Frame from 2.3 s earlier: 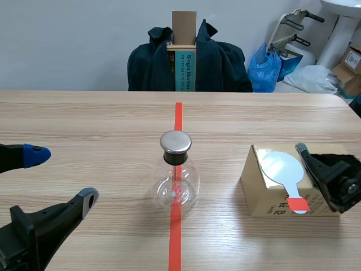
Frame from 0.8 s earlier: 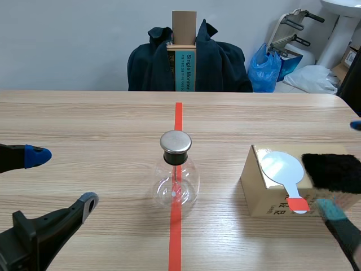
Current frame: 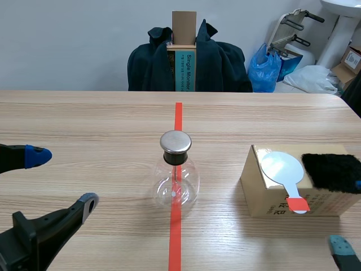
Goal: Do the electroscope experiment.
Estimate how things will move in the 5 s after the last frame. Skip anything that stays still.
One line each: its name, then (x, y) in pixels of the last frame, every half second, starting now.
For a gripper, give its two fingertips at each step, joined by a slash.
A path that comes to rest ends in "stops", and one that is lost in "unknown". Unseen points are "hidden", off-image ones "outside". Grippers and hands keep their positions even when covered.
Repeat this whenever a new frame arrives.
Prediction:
white round paddle with red tape on its handle: (285, 178) (285, 178) (285, 178) (285, 178) (285, 177) (313, 153) hidden hidden hidden (273, 24) (222, 94)
robot's left gripper: (51, 160)/(93, 194) (51, 159)/(93, 193) (51, 158)/(93, 192) (51, 158)/(93, 192) (51, 158)/(93, 192) (51, 158)/(93, 192) (51, 158)/(93, 192) (71, 176)/(74, 179) (90, 160)/(90, 160) (118, 172)/(118, 172) (125, 179)/(125, 179)
robot's right gripper: (334, 234)/outside (293, 212)/(318, 168) (290, 214)/(312, 171) (288, 211)/(304, 179) (295, 195)/(296, 194) (303, 183)/(303, 182) outside outside outside (284, 41)/(285, 40) (236, 110)/(236, 109)

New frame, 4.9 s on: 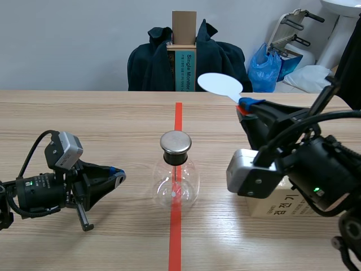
white round paddle with red tape on its handle: (225, 91) (209, 108) (200, 123) (189, 135) (179, 141) (197, 131) (219, 124) (204, 129) (186, 137) (181, 140) (208, 122)
robot's left gripper: (124, 176)/(124, 176) (130, 179)/(130, 179) (131, 181)/(131, 181) stops
robot's right gripper: (242, 102)/(243, 101) (219, 126)/(220, 125) (218, 138)/(218, 138) (207, 146)/(207, 146) (198, 154)/(198, 153) (211, 144)/(211, 143) (234, 133)/(235, 132) (221, 139)/(222, 138) (203, 150)/(203, 149) (200, 152)/(200, 151) (224, 135)/(224, 135)

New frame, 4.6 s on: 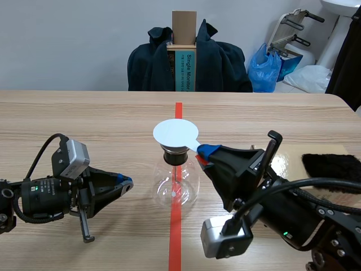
white round paddle with red tape on its handle: (180, 140) (215, 118) (252, 96) (289, 74) hidden hidden hidden (360, 147) (357, 161) (354, 175) (352, 180)
robot's left gripper: (131, 184)/(131, 184) (131, 184)/(131, 184) (131, 184)/(131, 184) (131, 185)/(131, 185) (95, 190)/(95, 190) (34, 181)/(49, 240) (27, 174)/(46, 236) stops
robot's right gripper: (201, 152)/(201, 151) (230, 130)/(230, 129) (258, 90)/(258, 89) (316, 93)/(317, 92) outside outside outside outside outside outside (355, 202)/(355, 201)

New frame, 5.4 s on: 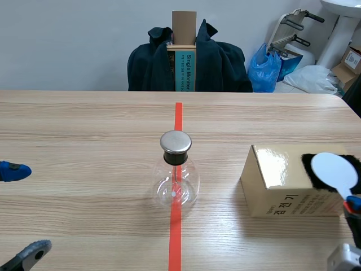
white round paddle with red tape on its handle: (338, 180) (341, 179) (352, 180) (333, 181) (332, 181) (336, 181) (339, 181) hidden hidden hidden hidden
robot's left gripper: (28, 176)/(46, 238) (28, 176)/(46, 238) (28, 176)/(47, 237) (28, 174)/(47, 235) (28, 174)/(47, 235) (28, 174)/(47, 235) (28, 174)/(47, 235) (28, 174)/(47, 235) (28, 174)/(47, 235) (29, 178)/(49, 239) (86, 214)/(86, 214)
robot's right gripper: (353, 201)/(353, 201) (356, 202)/(357, 201) outside (342, 204)/(342, 203) (358, 204)/(359, 203) (342, 205)/(342, 204) (348, 205)/(349, 204) outside outside outside outside

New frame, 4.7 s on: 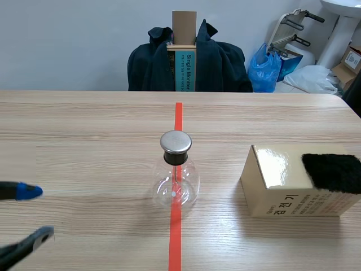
white round paddle with red tape on its handle: hidden hidden hidden (235, 85) (223, 111) (204, 133) (186, 142) (179, 147) (193, 133) (228, 121) (214, 126)
robot's left gripper: (39, 195)/(51, 229) (114, 206)/(114, 206) (122, 195)/(122, 195) (126, 195)/(126, 195) stops
robot's right gripper: outside outside outside (278, 52)/(279, 51) (235, 138)/(235, 138) (222, 144)/(223, 143) (202, 155)/(202, 155) (198, 160)/(198, 159) (212, 146)/(212, 145) (241, 133)/(241, 133) (228, 139)/(228, 139)

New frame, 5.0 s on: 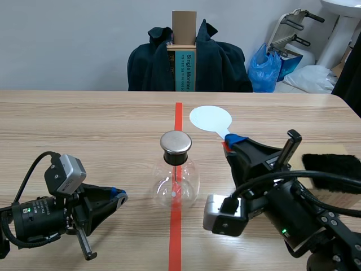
white round paddle with red tape on its handle: (214, 126) (193, 136) (186, 139) (200, 133) (220, 126) (219, 127) (185, 139) (185, 140) (184, 140) (184, 140) (196, 135)
robot's right gripper: (228, 139)/(228, 139) (204, 152)/(204, 152) (203, 153)/(203, 153) (220, 143)/(220, 142) (245, 134)/(245, 133) (231, 138)/(231, 138) (204, 153)/(204, 152) (204, 153)/(204, 153) (204, 153)/(204, 153) (204, 153)/(204, 153) (209, 149)/(209, 149)

